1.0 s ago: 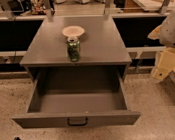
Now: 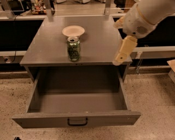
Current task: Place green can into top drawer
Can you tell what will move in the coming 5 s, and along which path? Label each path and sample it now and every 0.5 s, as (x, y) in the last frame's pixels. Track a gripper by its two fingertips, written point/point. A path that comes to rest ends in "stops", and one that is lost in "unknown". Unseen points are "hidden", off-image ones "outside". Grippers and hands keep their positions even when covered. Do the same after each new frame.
green can: (74, 49) (74, 49) (74, 49) (74, 49) (74, 49) (74, 49) (73, 49) (72, 49) (70, 48) (76, 44) (86, 45)
robot gripper: (116, 63)/(115, 26) (84, 53)/(84, 17) (70, 50)/(74, 19) (67, 49)/(73, 23) (73, 50)/(80, 26) (75, 51)/(83, 29) (69, 51)/(76, 30) (64, 50)/(70, 32) (63, 48)/(68, 36) (70, 45)/(76, 31) (80, 48)/(84, 31)

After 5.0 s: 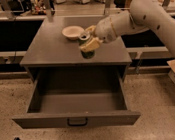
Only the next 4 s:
green can: (86, 45) (97, 64) (100, 69) (100, 77) (100, 90) (100, 93) (99, 94) stops
robot gripper: (80, 48)/(84, 31) (91, 67)/(92, 52) (93, 73)/(93, 59) (93, 81)/(95, 67) (93, 92)/(96, 80) (93, 95)/(96, 82) (94, 98)/(97, 81) (94, 102)/(99, 77) (95, 105)/(101, 74)

